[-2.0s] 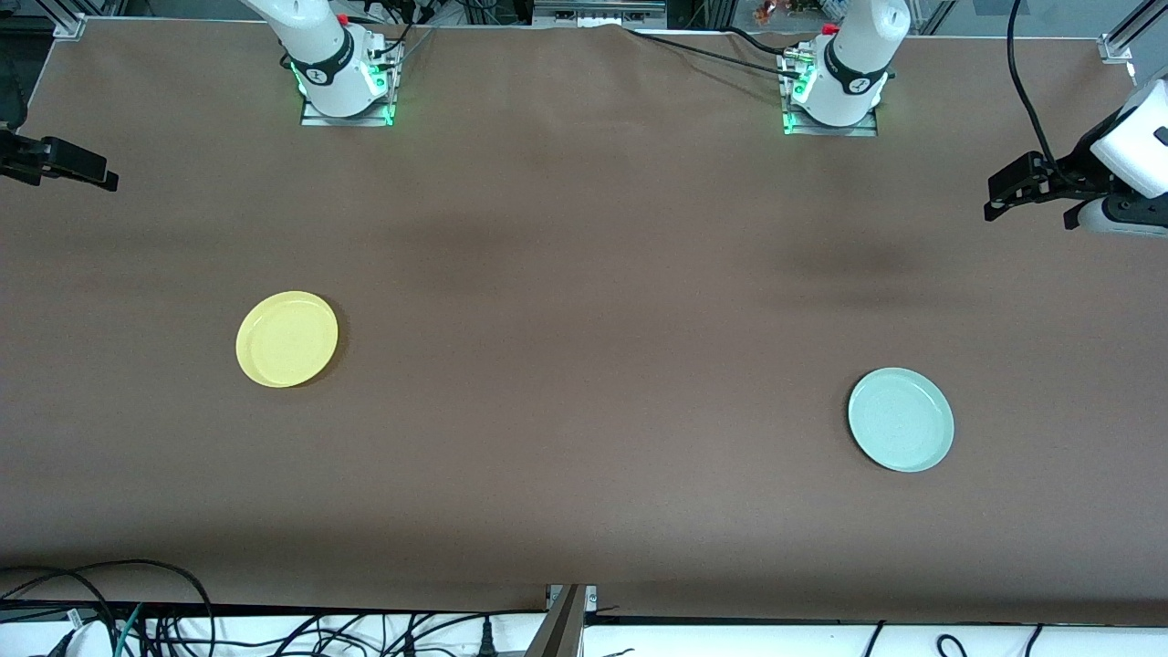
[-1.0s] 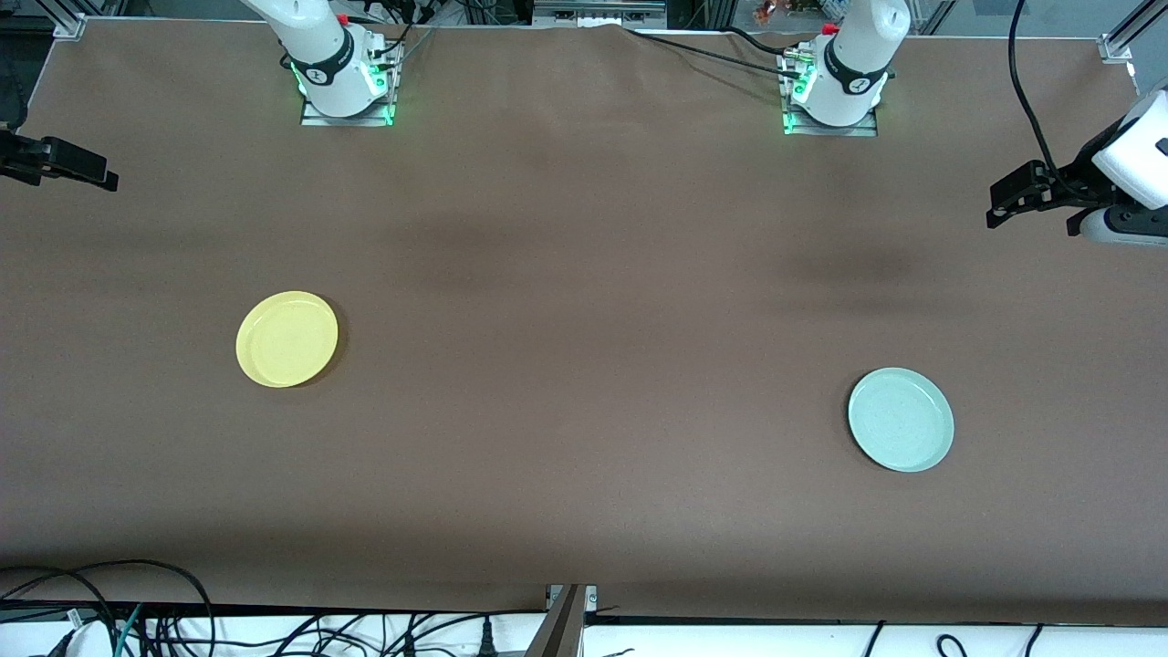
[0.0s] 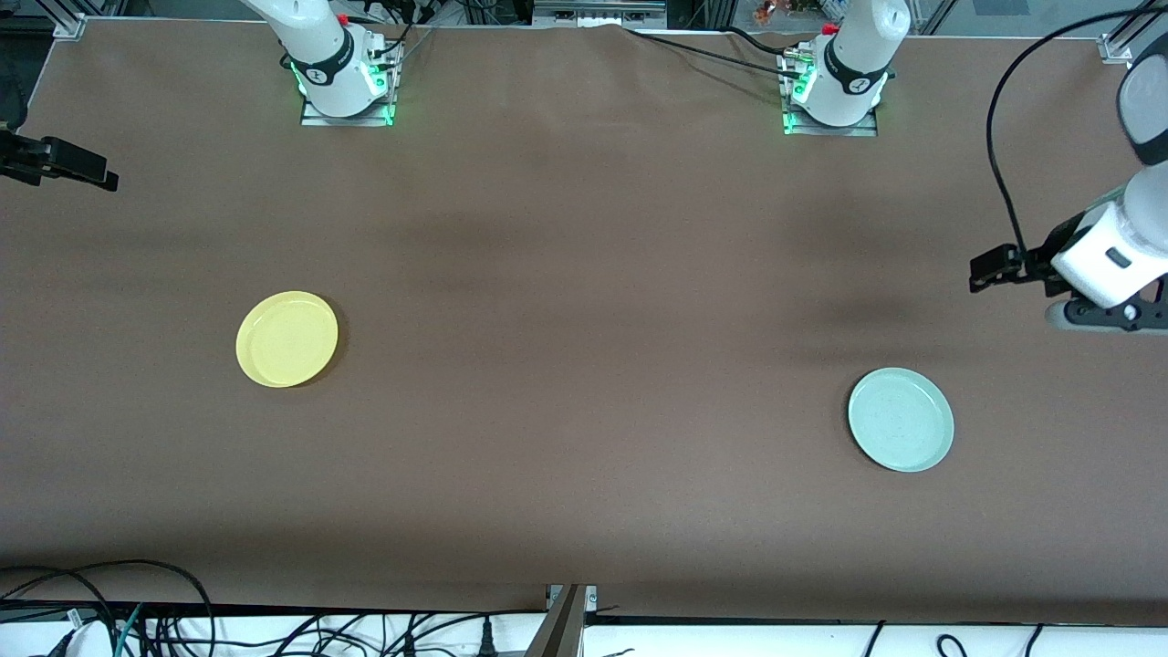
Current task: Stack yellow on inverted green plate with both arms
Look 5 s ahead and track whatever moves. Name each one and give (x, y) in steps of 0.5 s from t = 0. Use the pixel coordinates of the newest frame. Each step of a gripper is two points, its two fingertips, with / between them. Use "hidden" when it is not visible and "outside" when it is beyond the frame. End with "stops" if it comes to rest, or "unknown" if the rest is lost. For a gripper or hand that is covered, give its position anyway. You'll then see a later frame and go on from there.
robot's left gripper: (974, 284)/(1044, 288) (931, 359)/(993, 362) (923, 393)/(979, 394) (920, 403)/(972, 402) (926, 404)/(964, 403) (931, 406)/(953, 405) (927, 408)/(958, 407) (931, 410)/(958, 409) (934, 411)/(962, 409) (941, 409)/(963, 408) (946, 409)/(957, 408)

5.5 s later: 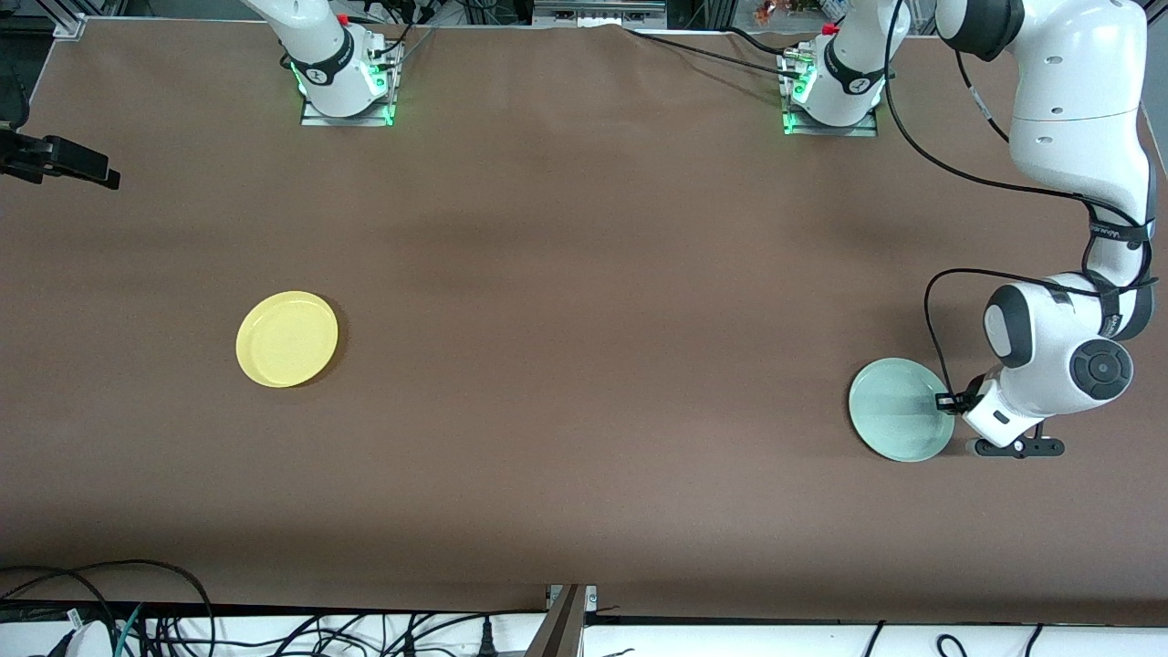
pale green plate: (902, 409) (874, 419) (831, 418) (758, 393) (683, 353) (636, 329) (621, 323) (611, 316) (603, 310) (585, 300) (573, 296)
robot's left gripper: (950, 409)/(952, 409) (938, 420)/(940, 420) (892, 424)/(894, 425) (802, 387)/(804, 388) (694, 319)/(695, 318) (651, 302)/(652, 301) (627, 286)/(628, 285) (615, 278)/(616, 277) (609, 272)/(610, 271) (584, 265)/(596, 247) (529, 260)/(562, 244)

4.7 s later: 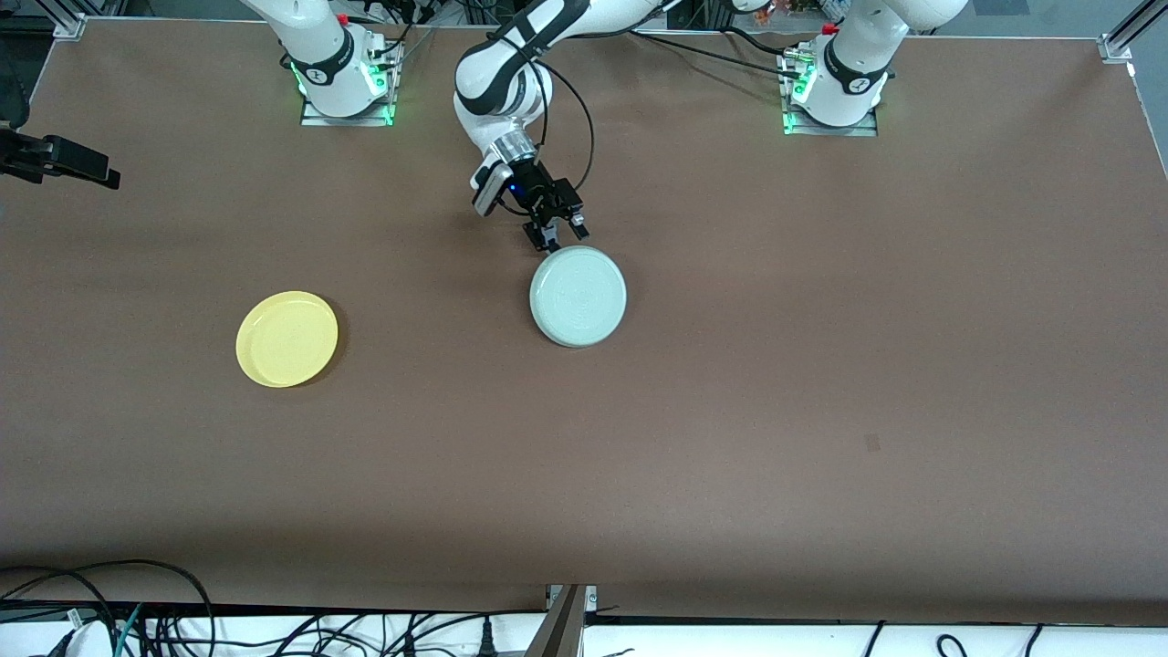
robot's left gripper: (568, 262)/(587, 241) (515, 261)/(552, 248) (489, 267)/(532, 262) (474, 266)/(522, 258) (485, 289)/(537, 277) (547, 294)/(605, 276) (641, 258)/(709, 242) (763, 218)/(839, 209) (838, 163)/(920, 161) (953, 147)/(1036, 151) (978, 180)/(1056, 184)

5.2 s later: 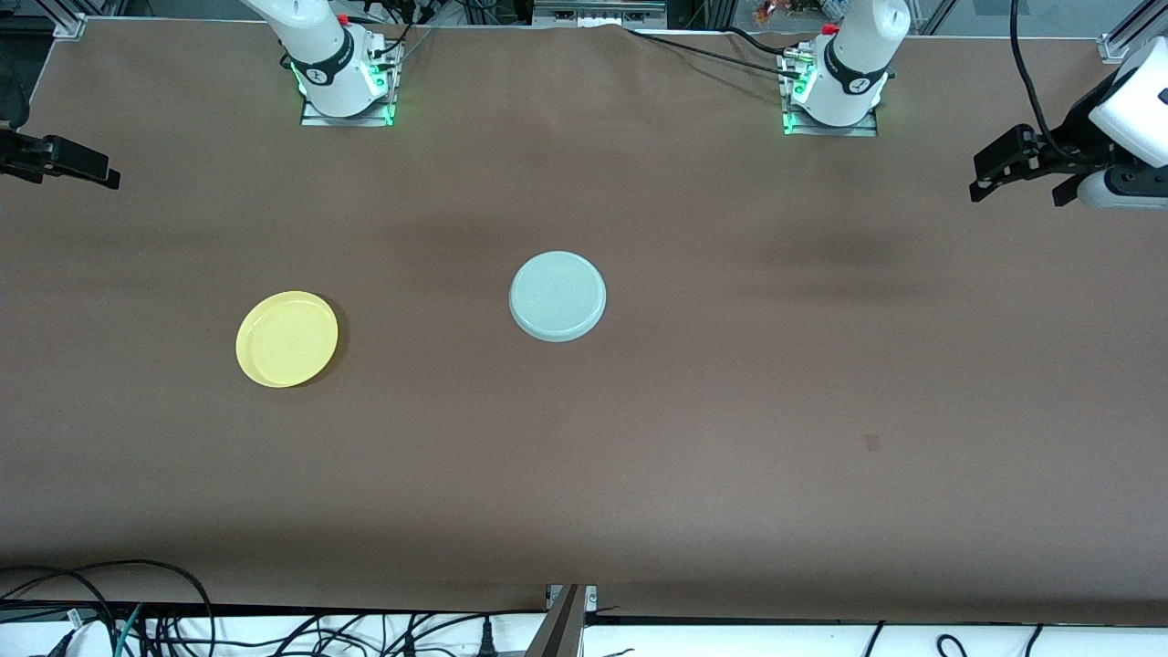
robot's left gripper: (974, 193)/(1051, 197) (1001, 208)/(1076, 207) (1016, 238)/(1087, 232) (1025, 241)/(1098, 235) stops
robot's right gripper: (44, 176)/(114, 181) (44, 176)/(115, 181) (44, 176)/(114, 181) (44, 176)/(114, 181) (44, 176)/(114, 181) (44, 176)/(114, 181) (44, 176)/(114, 181) (42, 176)/(113, 181) (43, 176)/(113, 181) (30, 195)/(99, 204) (80, 256)/(142, 264)

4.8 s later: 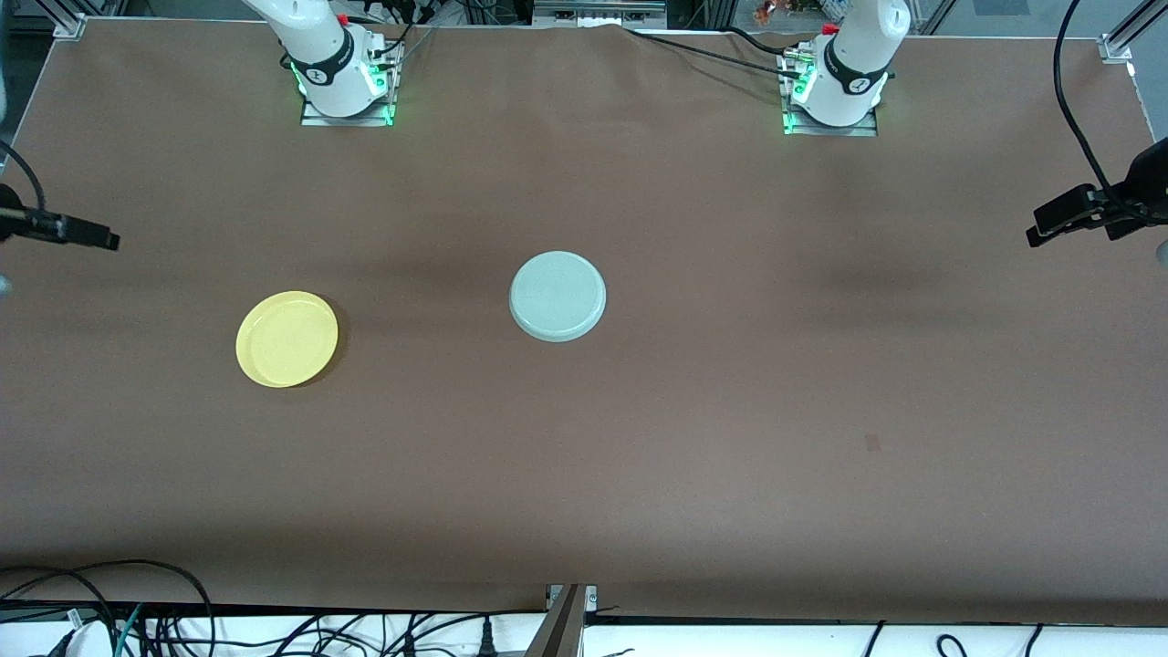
yellow plate: (287, 339) (287, 339) (287, 339) (286, 339) (283, 342) (308, 347) (378, 350) (466, 344) (548, 321) (549, 298) (555, 288)
robot's left gripper: (1032, 239)/(1105, 232) (1032, 239)/(1106, 232) (1045, 239)/(1120, 232) (1039, 243)/(1114, 235) (1040, 243)/(1115, 235) (1041, 243)/(1116, 235) (1042, 243)/(1116, 235) (1075, 242)/(1150, 231) (1079, 247)/(1156, 236) stops
robot's right gripper: (48, 231)/(113, 241) (129, 296)/(187, 298) (192, 327)/(237, 326) (225, 335)/(247, 336) (237, 336)/(238, 336) (228, 336)/(229, 336) (328, 343)/(328, 343) (410, 340)/(411, 340) (493, 321)/(494, 321) (494, 294)/(495, 294) (506, 286)/(508, 286)

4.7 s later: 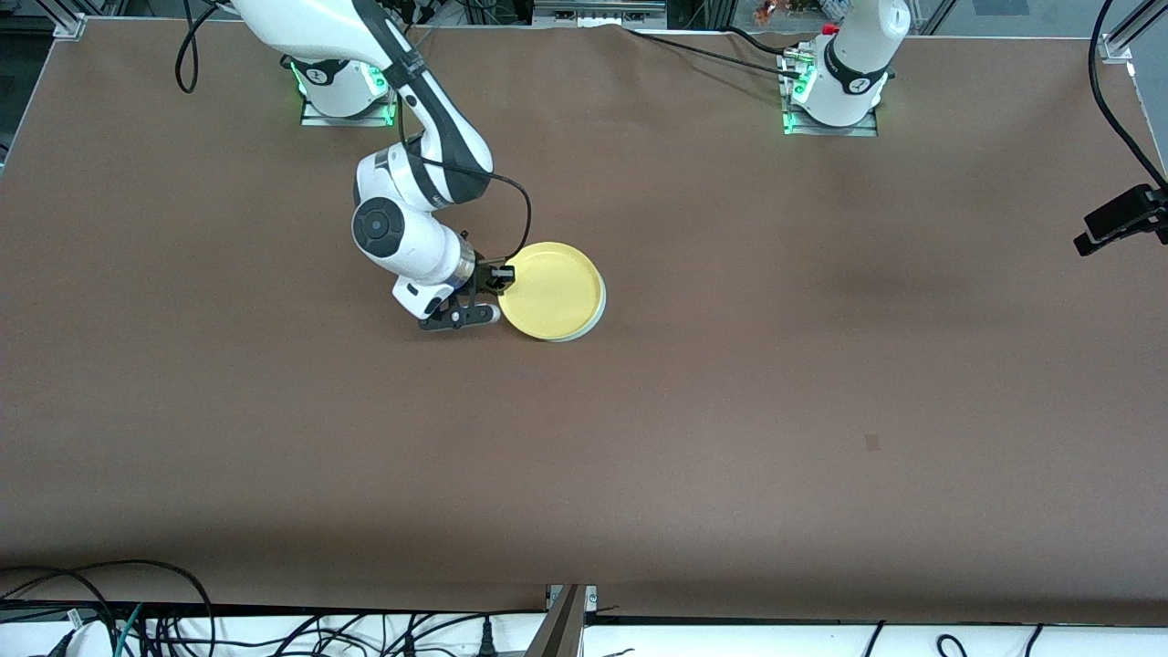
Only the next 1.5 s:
robot's right gripper: (498, 292)/(499, 292) (507, 286)/(512, 285) (413, 287)/(457, 281) (220, 257)/(286, 261)

